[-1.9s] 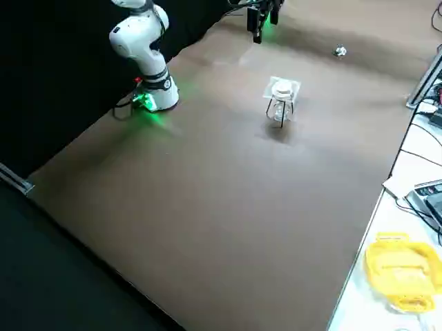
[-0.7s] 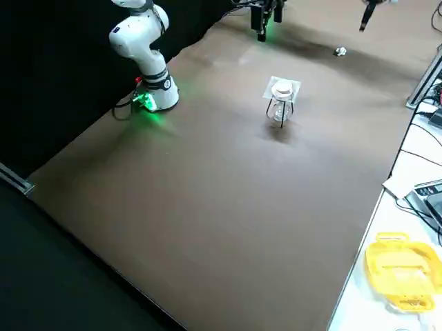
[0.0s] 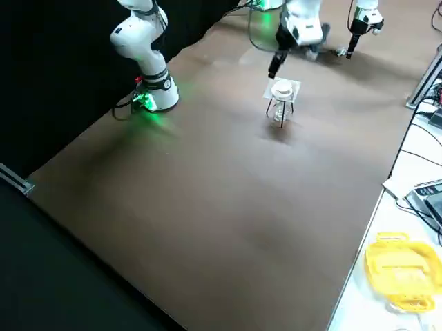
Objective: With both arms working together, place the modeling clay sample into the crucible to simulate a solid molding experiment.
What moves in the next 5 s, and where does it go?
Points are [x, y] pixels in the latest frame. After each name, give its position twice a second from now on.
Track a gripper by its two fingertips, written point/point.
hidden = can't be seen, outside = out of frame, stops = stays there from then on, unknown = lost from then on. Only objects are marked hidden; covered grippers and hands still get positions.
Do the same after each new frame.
white crucible: [283, 86] [283, 86] [283, 86] [283, 86] [283, 88] [284, 86] [285, 85] [289, 78] [299, 58] [305, 47] [309, 39]
robot's left gripper: [349, 57]/[352, 50] [344, 57]/[347, 49] [342, 56]/[345, 49] [340, 55]/[342, 50] [343, 52]/[345, 48] [352, 26]/[352, 23] [345, 16]/[343, 15] [340, 14]/[338, 14] [339, 13]/[336, 14] [337, 13]/[334, 13] [325, 23]/[322, 21]
robot's right gripper: [271, 74]/[281, 56] [272, 84]/[280, 68] [272, 93]/[279, 81] [277, 91]/[280, 83] [277, 92]/[280, 86] [276, 92]/[278, 87] [278, 88]/[278, 87] [280, 81]/[281, 80] [291, 60]/[291, 59] [303, 42]/[304, 41] [307, 34]/[308, 34]

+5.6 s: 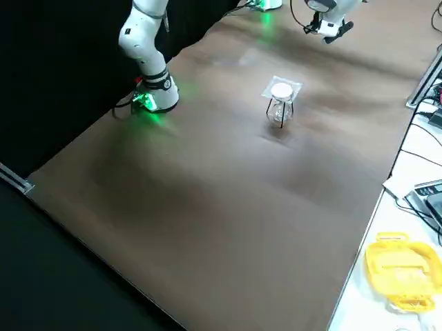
white crucible: [314, 29] hidden hidden hidden hidden hidden hidden hidden hidden [290, 87] [288, 88]
robot's left gripper: [327, 28]/[323, 26] [331, 27]/[322, 24] [333, 26]/[322, 23] [328, 28]/[318, 24] [326, 29]/[317, 24] [328, 26]/[318, 20] [344, 14]/[336, 5] outside outside outside outside
robot's right gripper: [308, 30]/[310, 30] [310, 28]/[311, 27] [315, 31]/[316, 30] [323, 32]/[324, 32] [322, 34]/[323, 33] [321, 37]/[322, 36] [321, 43]/[322, 42] [302, 53]/[303, 52] [291, 75]/[293, 73] [281, 85]/[282, 84] [280, 90]/[281, 89]

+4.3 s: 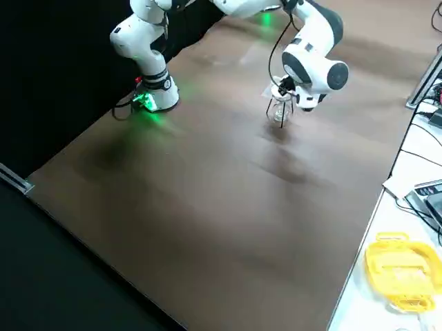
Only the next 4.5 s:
robot's right gripper: [283, 82]/[284, 81] [281, 89]/[282, 87] [278, 92]/[279, 91] [276, 94]/[280, 89] [273, 98]/[282, 88] [270, 97]/[279, 88] [274, 91]/[283, 81] [275, 79]/[290, 59] [264, 63]/[280, 44] [265, 46]/[279, 28]

